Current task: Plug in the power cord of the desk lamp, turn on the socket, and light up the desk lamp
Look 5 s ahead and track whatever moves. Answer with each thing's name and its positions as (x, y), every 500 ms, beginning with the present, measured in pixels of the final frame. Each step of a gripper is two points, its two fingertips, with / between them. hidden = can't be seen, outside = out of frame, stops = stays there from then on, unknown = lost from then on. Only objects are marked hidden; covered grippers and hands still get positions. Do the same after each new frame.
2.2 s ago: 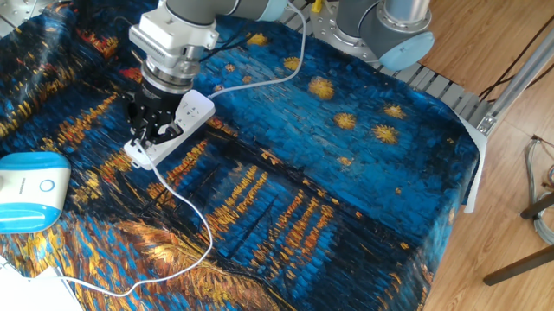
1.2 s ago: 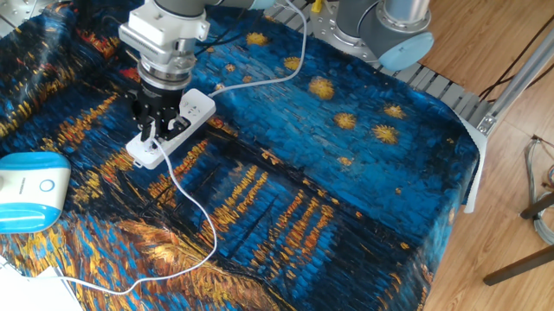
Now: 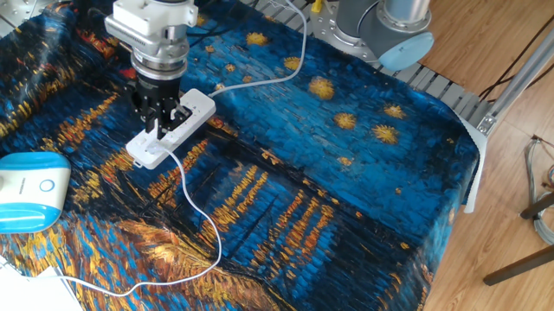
gripper: (162, 138)/(150, 131) (163, 136)/(151, 129) (161, 142)/(148, 134) (156, 145)/(143, 137) (149, 131)/(132, 122) (155, 144)/(138, 134) (159, 159)/(142, 148) (154, 163)/(138, 152) (155, 164)/(139, 151) (160, 164)/(146, 151) (160, 166)/(147, 153)

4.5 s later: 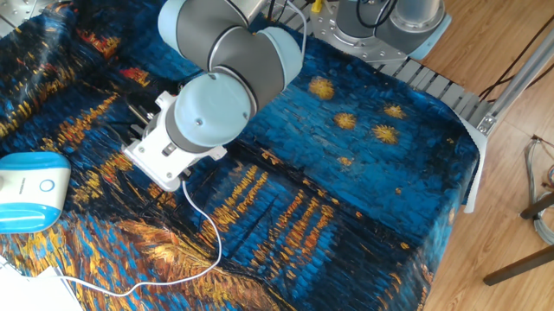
gripper: (160, 164)/(147, 151) (160, 166)/(147, 153) (160, 163)/(146, 151) (158, 160)/(144, 147) (159, 165)/(145, 152) (163, 165)/(149, 154) (160, 168)/(145, 157) (157, 176)/(142, 165) (161, 171)/(147, 160) (164, 165)/(150, 154) (166, 160)/(152, 149)

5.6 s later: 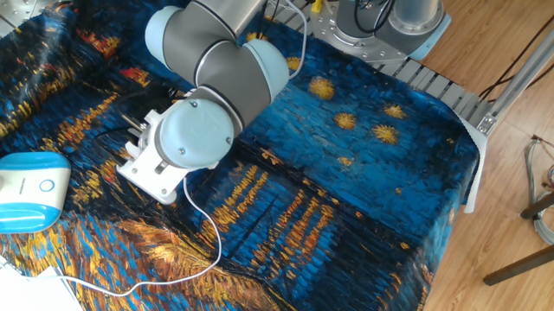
gripper: (163, 160)/(149, 149) (162, 157)/(149, 147) (164, 155)/(151, 145) (166, 155)/(153, 145) (166, 154)/(154, 143) (168, 152)/(157, 142) (167, 149)/(158, 140) (169, 147)/(160, 139) (168, 149)/(157, 140) (173, 153)/(161, 143) (173, 149)/(161, 139)

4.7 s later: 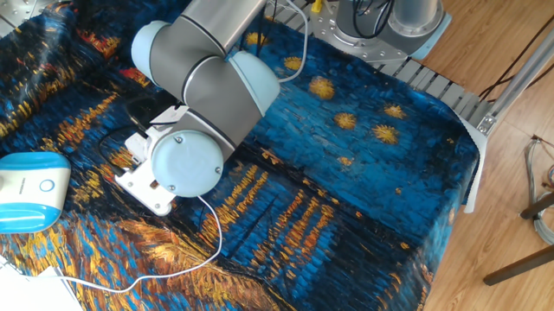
gripper: (174, 152)/(162, 142) (172, 147)/(161, 137) (173, 142)/(162, 132) (169, 143)/(159, 135) (164, 160)/(152, 150) (170, 156)/(156, 148) (183, 155)/(168, 147) (190, 154)/(175, 147) (190, 152)/(174, 146) (195, 154)/(180, 150) (194, 156)/(179, 153)

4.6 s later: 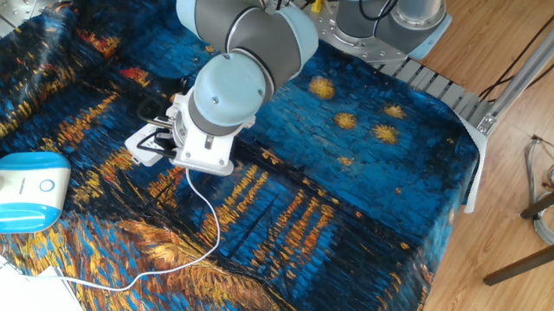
gripper: (195, 154)/(180, 150) (194, 157)/(179, 154) (191, 159)/(186, 158) (192, 163)/(188, 162) (201, 164)/(185, 163) (205, 163)/(187, 162) (206, 161)/(187, 160) (192, 157)/(173, 156) (188, 151)/(169, 146) (195, 152)/(182, 145) (183, 153)/(168, 144)

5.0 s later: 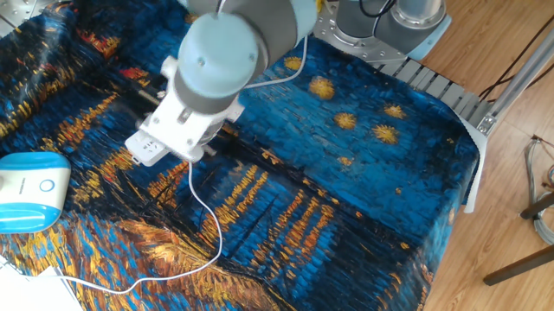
gripper: (186, 153)/(171, 143) (165, 157)/(150, 147) (160, 165)/(145, 153) (169, 152)/(156, 141) (165, 146)/(153, 133) (172, 149)/(160, 136) (168, 152)/(157, 139) (151, 149)/(139, 138) (145, 154)/(131, 142) (156, 158)/(143, 146) (166, 157)/(154, 146)

